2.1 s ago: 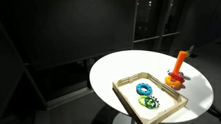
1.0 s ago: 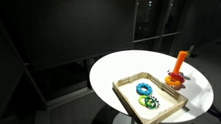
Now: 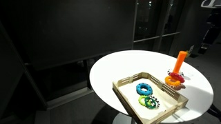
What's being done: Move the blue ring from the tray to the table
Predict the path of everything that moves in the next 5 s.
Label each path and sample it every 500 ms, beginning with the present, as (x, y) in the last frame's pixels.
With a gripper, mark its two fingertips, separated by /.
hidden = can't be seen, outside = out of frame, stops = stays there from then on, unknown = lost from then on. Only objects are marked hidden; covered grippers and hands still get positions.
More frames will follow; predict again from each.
blue ring: (144, 89) (144, 89) (144, 89) (144, 89) (144, 89) (144, 89) (144, 89) (144, 89) (144, 89) (144, 88) (144, 84)
gripper: (203, 50)/(201, 54) (191, 57)/(187, 63) (190, 58)/(186, 63) (178, 63)/(173, 69) (163, 71)/(158, 77) (157, 77)/(151, 83) (153, 79)/(148, 85) (152, 80)/(146, 86) (150, 81)/(145, 87) (148, 83)/(145, 87) (147, 81)/(145, 83)

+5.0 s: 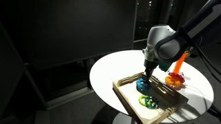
blue ring: (144, 84) (148, 77) (155, 71) (162, 69) (166, 71) (167, 74) (167, 76) stops
red ring: (177, 77) (177, 77) (177, 77) (177, 77) (178, 78) (181, 79) (182, 80) stops
orange ring: (172, 81) (172, 81) (172, 81) (172, 81) (173, 81) (175, 82) (176, 83) stops
gripper: (147, 81)/(145, 83) (151, 74)/(149, 76) (159, 68)/(156, 70) (167, 66)/(164, 68) (171, 69)/(168, 70) (172, 72)/(169, 73) (173, 73)/(170, 75) (175, 72)/(167, 76) (173, 69)/(164, 74) (170, 65)/(162, 69) (177, 62)/(169, 66)

